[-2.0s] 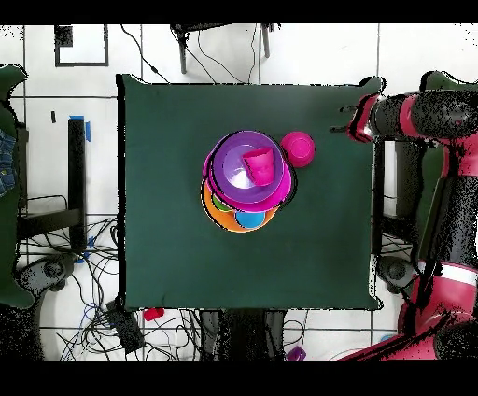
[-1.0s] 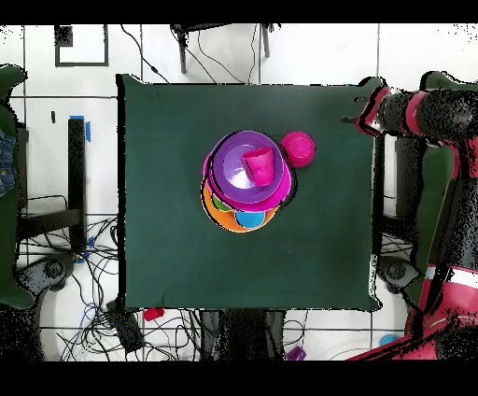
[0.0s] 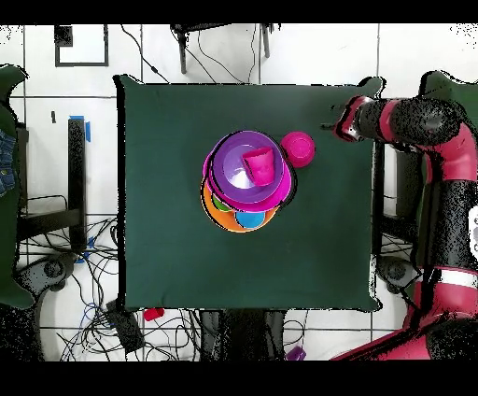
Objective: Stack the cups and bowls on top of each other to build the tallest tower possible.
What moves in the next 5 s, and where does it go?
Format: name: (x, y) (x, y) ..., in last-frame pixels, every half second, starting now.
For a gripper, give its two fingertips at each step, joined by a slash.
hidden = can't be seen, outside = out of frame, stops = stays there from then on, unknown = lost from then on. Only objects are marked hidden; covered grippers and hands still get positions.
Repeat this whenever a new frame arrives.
small pink bowl: (298, 149) (298, 149) (298, 149) (298, 149) (298, 150) (302, 154) (311, 157) (317, 155) stops
gripper: (326, 124)/(333, 110) (305, 129)/(311, 115) (296, 129)/(302, 116) (286, 140)/(292, 127) (281, 150)/(286, 138) (284, 157)/(288, 145) (302, 155)/(307, 144) (321, 144)/(327, 133) (325, 142)/(332, 131) (332, 145)/(339, 133) (331, 150)/(338, 139)

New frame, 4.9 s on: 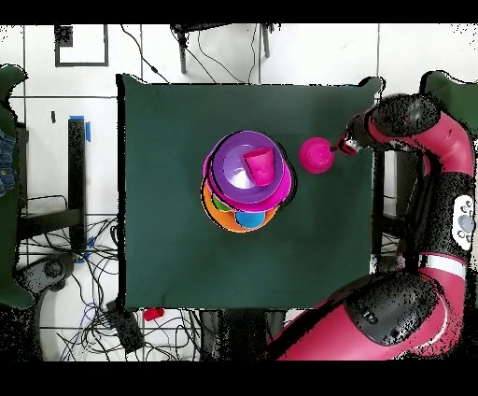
gripper: (332, 149)/(339, 138) (326, 153)/(332, 142) (323, 153)/(329, 142) (327, 143)/(327, 143) (327, 143)/(327, 143) (328, 147)/(328, 147) (333, 157)/(333, 157) (340, 150)/(340, 150) (339, 148)/(339, 148) (332, 141)/(332, 141) (321, 148)/(329, 137)

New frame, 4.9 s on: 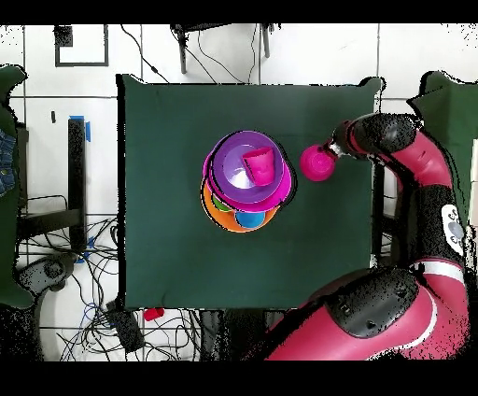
gripper: (322, 147)/(330, 137) (321, 147)/(330, 137) (328, 140)/(338, 129) (321, 136)/(331, 125) (314, 137)/(323, 127) (309, 153)/(317, 143) (308, 160)/(316, 150) (314, 165)/(322, 155) (320, 164)/(328, 154) (327, 160)/(336, 150) (328, 158)/(337, 148)

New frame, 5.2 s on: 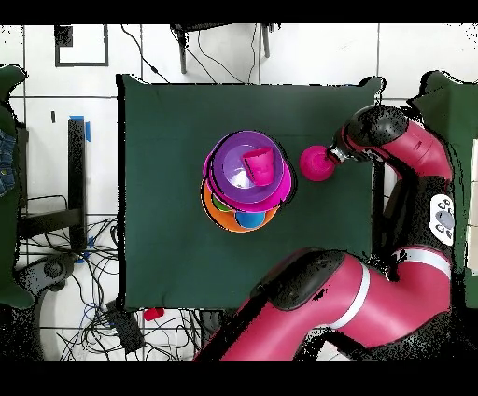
small pink bowl: (317, 163) (317, 163) (317, 163) (317, 161) (317, 159) (317, 158) (316, 157) (314, 155) (312, 153) stops
gripper: (328, 157)/(337, 147) (328, 156)/(336, 147) (328, 156)/(337, 146) (328, 154)/(337, 144) (328, 153)/(337, 143) (328, 151)/(337, 142) (326, 149)/(336, 140) (322, 145)/(332, 136) (320, 144)/(330, 135) (319, 141)/(319, 141) (319, 141)/(319, 141)

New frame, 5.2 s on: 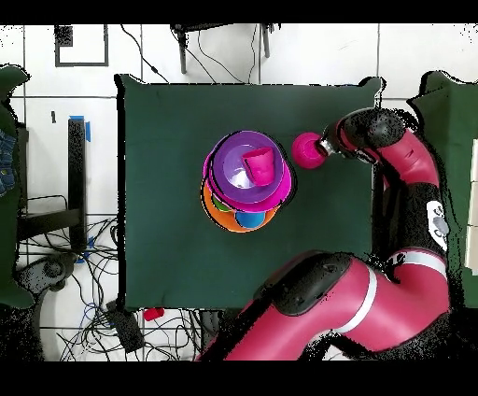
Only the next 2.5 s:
small pink bowl: (309, 150) (306, 153) (300, 160) stops
gripper: (319, 142)/(319, 142) (316, 146)/(316, 146) (306, 159)/(306, 159) (308, 157)/(308, 157) (317, 145)/(317, 145) (322, 134)/(322, 134)

